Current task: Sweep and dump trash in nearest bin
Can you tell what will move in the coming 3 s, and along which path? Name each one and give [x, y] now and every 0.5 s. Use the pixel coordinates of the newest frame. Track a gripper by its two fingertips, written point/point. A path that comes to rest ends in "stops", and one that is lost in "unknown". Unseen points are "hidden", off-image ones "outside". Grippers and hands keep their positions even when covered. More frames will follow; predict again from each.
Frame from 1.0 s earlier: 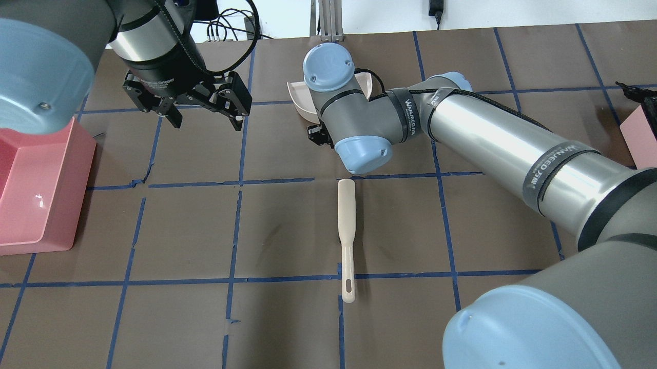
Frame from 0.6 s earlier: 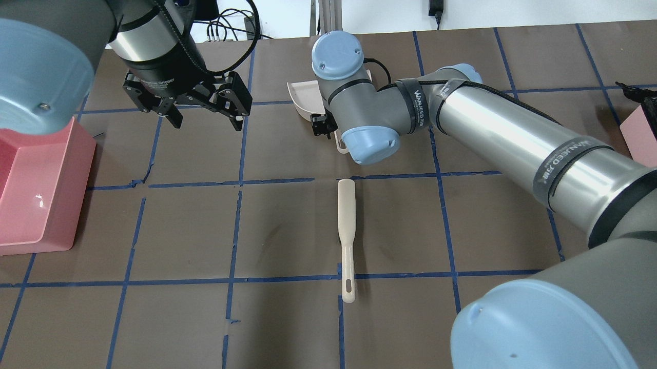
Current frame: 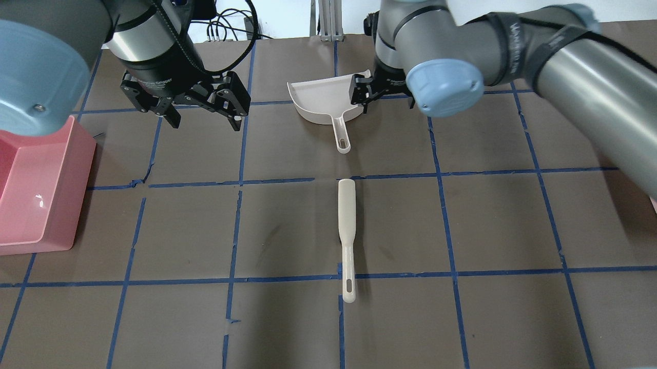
robot's right gripper: [366, 111]/[408, 107] [434, 110]/[486, 109] [457, 119]/[514, 118] [461, 119]/[519, 117] stops

